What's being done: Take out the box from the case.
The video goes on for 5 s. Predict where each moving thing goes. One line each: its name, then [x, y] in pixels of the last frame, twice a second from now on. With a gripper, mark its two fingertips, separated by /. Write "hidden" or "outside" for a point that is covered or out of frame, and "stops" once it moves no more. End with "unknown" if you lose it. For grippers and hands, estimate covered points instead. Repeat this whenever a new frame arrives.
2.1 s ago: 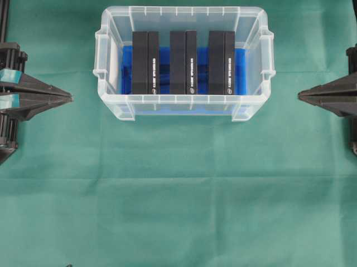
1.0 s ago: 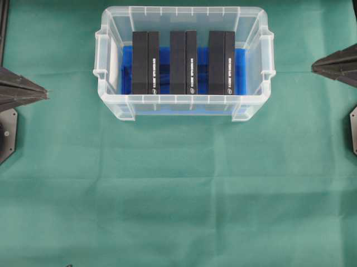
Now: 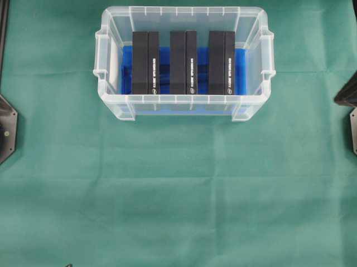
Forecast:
right gripper: [335, 102]/[334, 99] [341, 106]/[347, 97] [344, 107]/[356, 93] [338, 98]/[356, 86] [335, 70]/[356, 60] [332, 51]/[356, 43] [329, 55]/[356, 48] [326, 54]/[356, 47] [311, 52]/[353, 45] [266, 47]/[326, 40] [210, 48]/[270, 41]

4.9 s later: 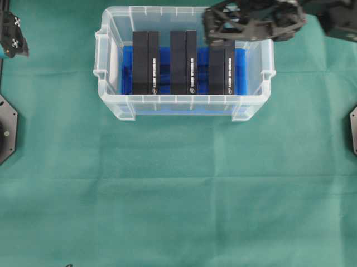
right gripper: [221, 47]/[282, 40] [172, 52]/[232, 44] [162, 53]/[223, 46] [162, 56]/[221, 48] [162, 57]/[221, 49] [161, 58]/[221, 50] [161, 59]/[220, 52] [161, 65]/[218, 57] [163, 68]/[218, 60] [163, 72]/[215, 65] [162, 75]/[213, 68]

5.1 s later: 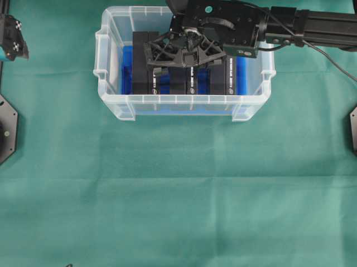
black camera box: [184, 69] [185, 69] [185, 69] [185, 63] [186, 55] [189, 43] [191, 37] [191, 36] [189, 46] [190, 90] [192, 144]
right gripper: [162, 75]/[213, 68] [168, 74]/[206, 71] [168, 74]/[206, 71] [166, 65]/[208, 61] [166, 56]/[210, 51] [168, 41]/[215, 36] [169, 32]/[218, 27] [169, 29]/[218, 24] [167, 43]/[216, 38] [166, 92]/[216, 87] [167, 151]/[217, 147]

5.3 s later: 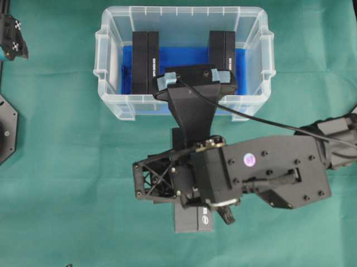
black camera box: [193, 180] [190, 179] [188, 178] [189, 178] [190, 178] [190, 176] [189, 173] stops
right gripper: [167, 190]/[218, 187] [166, 190]/[213, 187] [166, 189]/[210, 186] [166, 189]/[210, 186] [167, 188]/[210, 185] [166, 188]/[213, 184] [165, 188]/[217, 183] [159, 183]/[219, 177] [159, 182]/[221, 175] [202, 174]/[258, 167] [255, 164]/[303, 158]

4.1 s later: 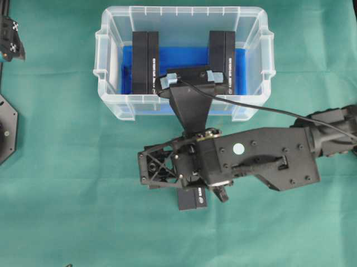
left gripper: [6, 60]/[0, 56] [5, 60]/[0, 56] [4, 60]/[0, 57] [4, 61]/[0, 57] [4, 61]/[0, 57] [4, 60]/[0, 57] [18, 59]/[0, 56] [77, 58]/[16, 55] [147, 58]/[81, 54] [161, 60]/[95, 56] [160, 59]/[94, 54]
right gripper: [159, 181]/[221, 175] [212, 172]/[266, 166] [265, 163]/[311, 156] [317, 153]/[356, 147] [314, 85]/[356, 79] [311, 52]/[356, 45] stops

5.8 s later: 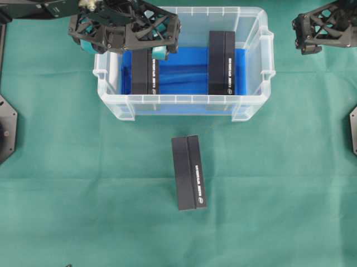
black camera box: [146, 70] [146, 70] [146, 70] [146, 70] [146, 70] [146, 70] [146, 70] [145, 69] [145, 64] [144, 60] [144, 56]
left gripper: [160, 57]/[94, 53] [160, 61]/[98, 57] [160, 64]/[101, 61] [161, 70]/[105, 67] [163, 73]/[110, 71] [164, 74]/[111, 72] [163, 75]/[114, 72] [160, 73]/[118, 71] [160, 66]/[115, 64] [161, 59]/[113, 57] [161, 54]/[110, 52]
right gripper: [309, 53]/[356, 47] [309, 53]/[356, 47] [309, 54]/[356, 47] [309, 55]/[356, 48] [308, 57]/[356, 51] [307, 60]/[356, 53] [305, 61]/[356, 55] stops

